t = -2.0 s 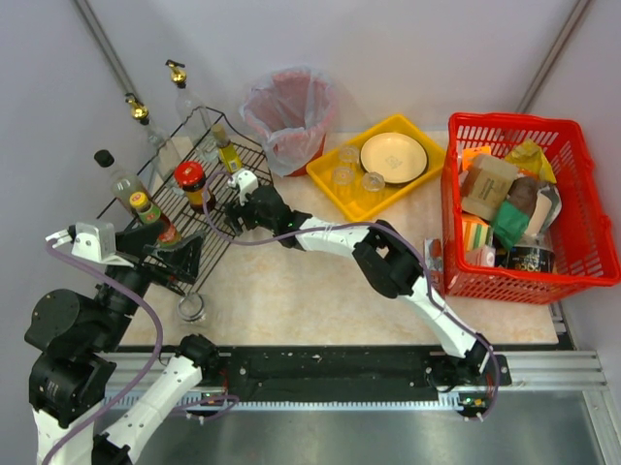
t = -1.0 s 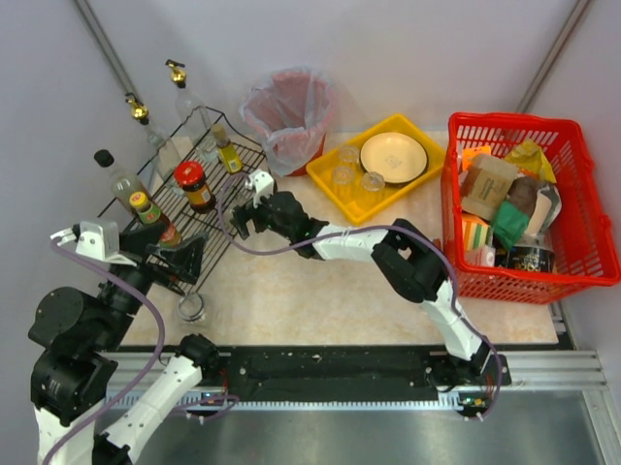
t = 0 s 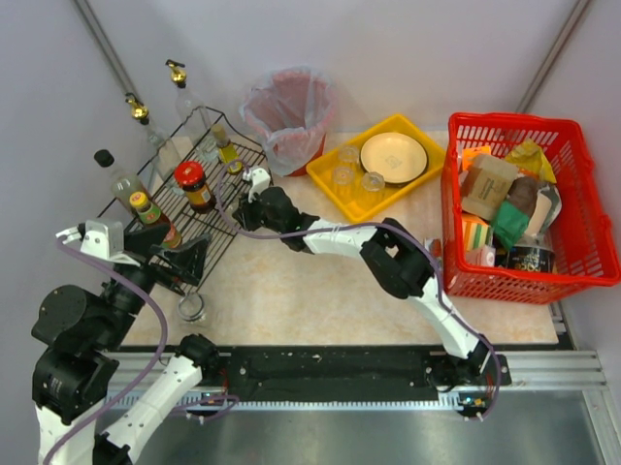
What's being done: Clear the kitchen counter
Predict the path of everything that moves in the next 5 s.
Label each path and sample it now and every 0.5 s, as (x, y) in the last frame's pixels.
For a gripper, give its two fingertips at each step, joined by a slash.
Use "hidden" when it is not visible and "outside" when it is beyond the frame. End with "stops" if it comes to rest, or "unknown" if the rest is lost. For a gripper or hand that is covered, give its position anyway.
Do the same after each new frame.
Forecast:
clear glass jar: (194, 309) (194, 309) (194, 309) (194, 309) (193, 308) (215, 299) (244, 288) (273, 278) stops
robot's left gripper: (170, 223)/(208, 232) (172, 223)/(210, 232) (167, 231)/(204, 242) (151, 245)/(185, 259) (143, 250)/(177, 267) (143, 250)/(176, 266) (145, 250)/(179, 265) (180, 246)/(213, 256) (187, 249)/(221, 250) (218, 262)/(248, 258) (241, 251)/(268, 242)
robot's right gripper: (234, 215)/(237, 212) (240, 225)/(249, 219) (215, 275)/(237, 249) (177, 312)/(199, 283) (176, 314)/(197, 285) (183, 311)/(204, 285) (217, 286)/(239, 264) (255, 276)/(280, 252) (262, 279)/(283, 258) (283, 286)/(300, 273) (282, 292)/(290, 286)

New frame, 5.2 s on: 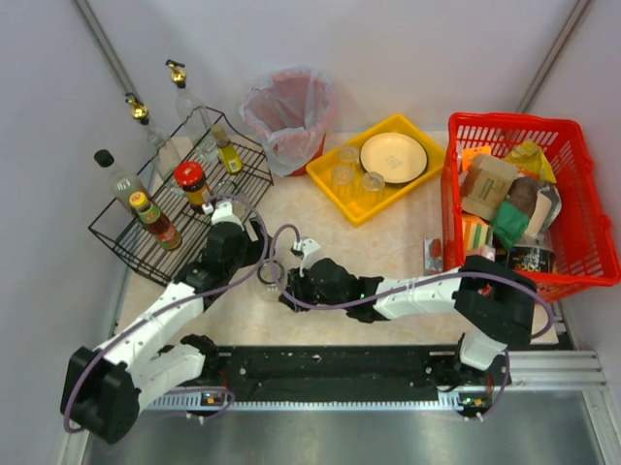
clear glass jar: (273, 278) (271, 275) (260, 276) (253, 277) (252, 279) hidden hidden hidden hidden (259, 284) (259, 283)
robot's left gripper: (246, 249)/(272, 241) (257, 248)/(274, 244) (248, 256)/(261, 251) (233, 271)/(254, 261) (188, 246)/(215, 230) (103, 259)/(129, 239) (120, 256)/(150, 239) (136, 253)/(166, 238) (154, 247)/(186, 238) (159, 246)/(191, 238) (160, 246)/(192, 238)
robot's right gripper: (280, 296)/(285, 293) (285, 283)/(290, 281) (278, 273)/(286, 269) (279, 270)/(301, 260) (265, 282)/(296, 266) (237, 273)/(272, 266) (238, 278)/(272, 270) (248, 284)/(275, 274) (255, 301)/(276, 274) (259, 308)/(278, 280) (258, 302)/(279, 276)

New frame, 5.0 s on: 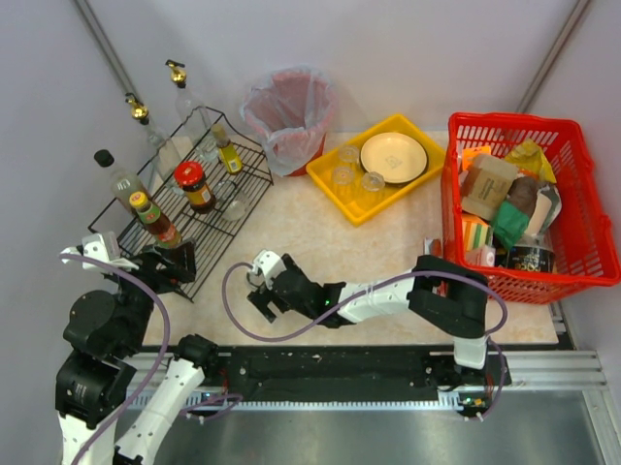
clear glass jar: (259, 283) (252, 281) (246, 278) (236, 273) (223, 267) (210, 261) (204, 257) (202, 255) stops
robot's right gripper: (258, 301)/(279, 276) (249, 296)/(269, 274) (251, 298)/(269, 277) (236, 292)/(252, 270) (221, 284)/(237, 262) (209, 280)/(224, 257) (199, 273)/(214, 251) (196, 268)/(212, 245) (196, 268)/(212, 244) (194, 268)/(212, 241) (209, 277)/(227, 250)

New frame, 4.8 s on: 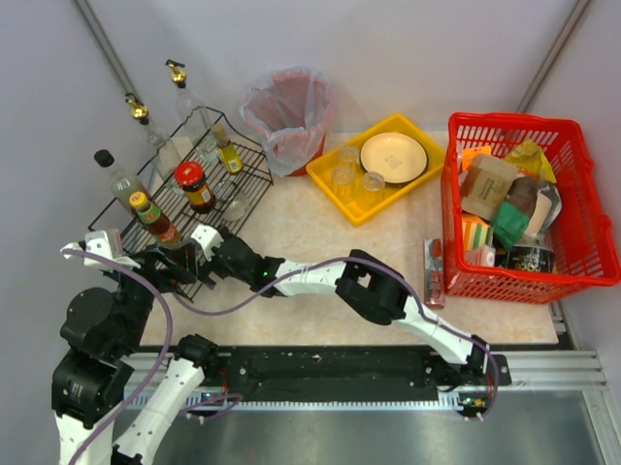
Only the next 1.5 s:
robot's left gripper: (159, 245)/(193, 239) (155, 247)/(191, 241) (161, 259)/(200, 258) (154, 280)/(193, 278)
robot's right gripper: (197, 270)/(215, 243) (211, 269)/(230, 241) (267, 259)/(290, 237) (364, 249)/(394, 234)

